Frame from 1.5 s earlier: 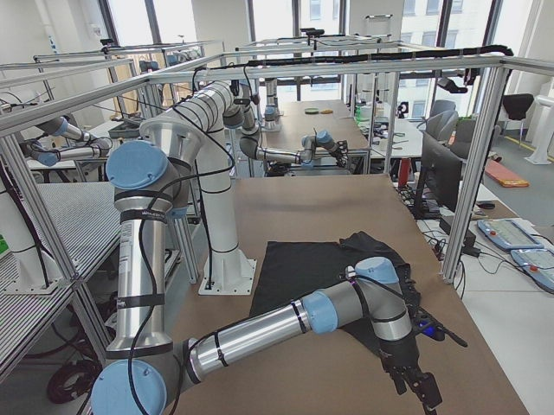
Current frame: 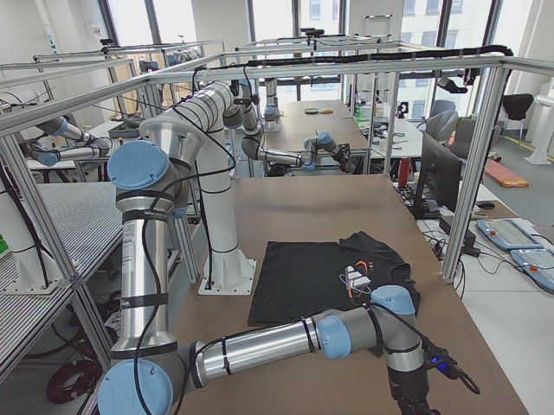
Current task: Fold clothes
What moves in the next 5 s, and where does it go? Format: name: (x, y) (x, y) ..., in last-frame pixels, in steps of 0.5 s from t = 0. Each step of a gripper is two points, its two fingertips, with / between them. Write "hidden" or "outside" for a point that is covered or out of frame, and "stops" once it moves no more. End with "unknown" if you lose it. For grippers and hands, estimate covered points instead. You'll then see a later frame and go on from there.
left gripper: (344, 172)/(350, 169) (354, 185)/(359, 183) (365, 198)/(369, 196) (376, 212)/(378, 210) (380, 215)/(383, 213) (384, 217)/(387, 215) stops
right gripper: (410, 413)/(440, 413) (406, 396)/(430, 400) (402, 377)/(420, 385) (399, 358)/(410, 370) (391, 356)/(401, 367) (382, 355)/(391, 365) (376, 356)/(384, 364) (376, 360)/(381, 364) (375, 364)/(379, 364) (373, 345)/(377, 344) (372, 324)/(375, 324)

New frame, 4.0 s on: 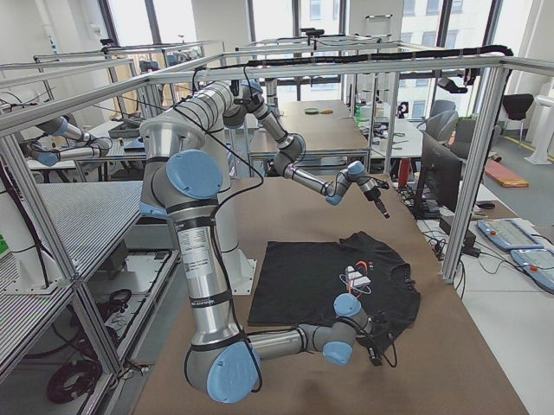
left gripper: (386, 219)/(390, 217) (386, 219)/(390, 217) (386, 219)/(390, 217) (386, 219)/(390, 217) (386, 219)/(390, 218) (386, 220)/(390, 218) (385, 221)/(388, 220) (377, 226)/(380, 224) (364, 231)/(368, 229) (358, 232)/(361, 230) (358, 233)/(361, 232)
right gripper: (375, 364)/(379, 364) (373, 344)/(377, 343) (372, 323)/(375, 323) (375, 304)/(378, 303) (378, 285)/(381, 284) (380, 277)/(383, 279) (380, 279)/(384, 284) (380, 283)/(386, 290) (385, 302)/(392, 310) (391, 325)/(399, 333) (392, 327)/(400, 336)

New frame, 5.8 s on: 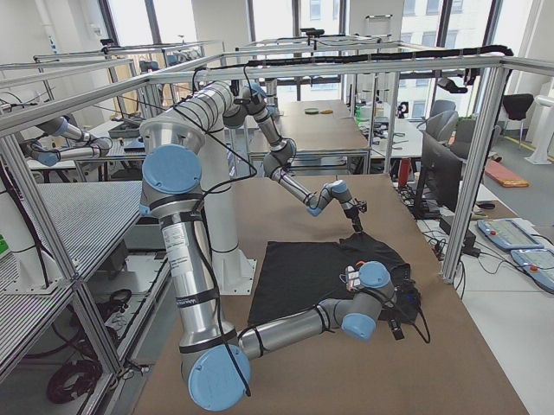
left gripper: (358, 234)/(362, 233) (361, 233)/(364, 232) (363, 231)/(366, 230) (366, 234)/(369, 233) (371, 242)/(374, 242) (376, 249)/(379, 248) (379, 250)/(383, 248) (362, 241)/(366, 241) (341, 231)/(346, 232) (319, 221)/(325, 223) (316, 223)/(322, 224)
right gripper: (393, 330)/(401, 339) (393, 331)/(401, 339) (393, 331)/(401, 340) (393, 331)/(401, 340) (394, 332)/(401, 340) (394, 332)/(401, 340) (393, 330)/(401, 339) (369, 326)/(377, 335) (341, 322)/(349, 330) (312, 317)/(321, 325) (290, 316)/(298, 325)

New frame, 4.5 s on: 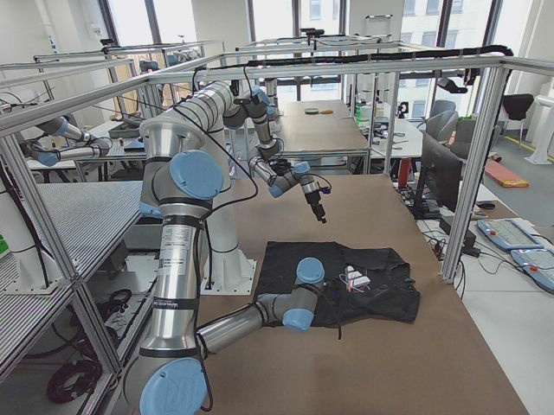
left gripper: (319, 221)/(325, 223) (316, 223)/(322, 224) (312, 224)/(318, 226) (312, 224)/(318, 226) (312, 224)/(318, 226) (312, 224)/(318, 226) (312, 224)/(318, 226) (309, 226)/(314, 228) (298, 229)/(302, 231) (287, 233)/(290, 233) (280, 237)/(284, 237)
right gripper: (313, 317)/(321, 325) (290, 316)/(298, 325) (270, 316)/(276, 324) (264, 317)/(271, 327) (260, 318)/(266, 327) (257, 321)/(262, 326) (257, 322)/(260, 323) (256, 319)/(259, 321) (255, 313)/(258, 315) (255, 308)/(258, 310) (255, 305)/(258, 307)

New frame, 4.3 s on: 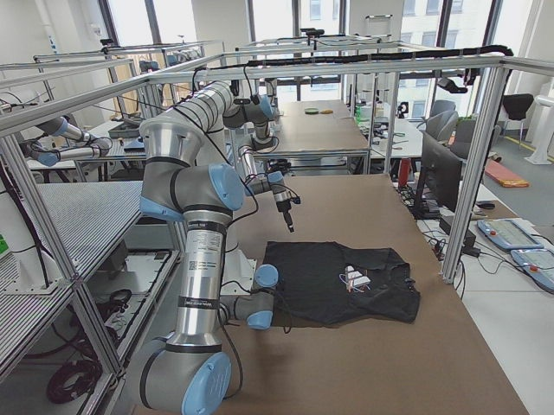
black printed T-shirt: (332, 283) (332, 283) (332, 283) (331, 282) (325, 280) (319, 277) (313, 275) (313, 273) (313, 271) (319, 273) (326, 276)
left gripper: (290, 231)/(293, 232) (283, 235)/(287, 235) (277, 239)/(280, 239) (270, 241)/(274, 241) (265, 233)/(268, 233) (260, 224)/(263, 224) (256, 217)/(258, 217) (261, 212)/(264, 212) (266, 208)/(269, 208) (285, 208)/(287, 207) (305, 210)/(307, 209)
right gripper: (255, 310)/(258, 311) (255, 306)/(258, 308) (255, 303)/(258, 305) (254, 299)/(257, 301) (249, 286)/(252, 288) (244, 274)/(246, 276) (240, 263)/(243, 265) (256, 267)/(259, 269) (272, 271)/(275, 273) (292, 280)/(295, 282) (312, 290)/(315, 291)

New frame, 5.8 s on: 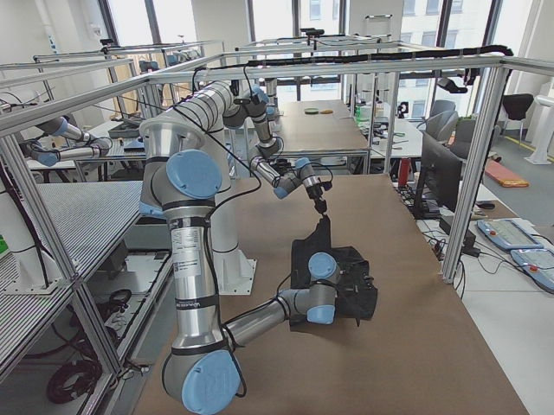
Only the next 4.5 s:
left gripper: (323, 216)/(325, 215) (328, 218)/(331, 217) (333, 221)/(336, 220) (336, 221)/(339, 220) (338, 221)/(341, 220) (340, 220)/(345, 218) (342, 217)/(351, 215) (343, 215)/(351, 212) (343, 212)/(351, 209) (343, 210)/(351, 207)
right gripper: (334, 303)/(338, 303) (341, 308)/(345, 308) (349, 314)/(352, 314) (353, 312)/(357, 312) (356, 305)/(359, 305) (353, 305)/(360, 306) (347, 309)/(359, 311) (334, 314)/(347, 316) (320, 320)/(333, 321) (306, 325)/(319, 327)

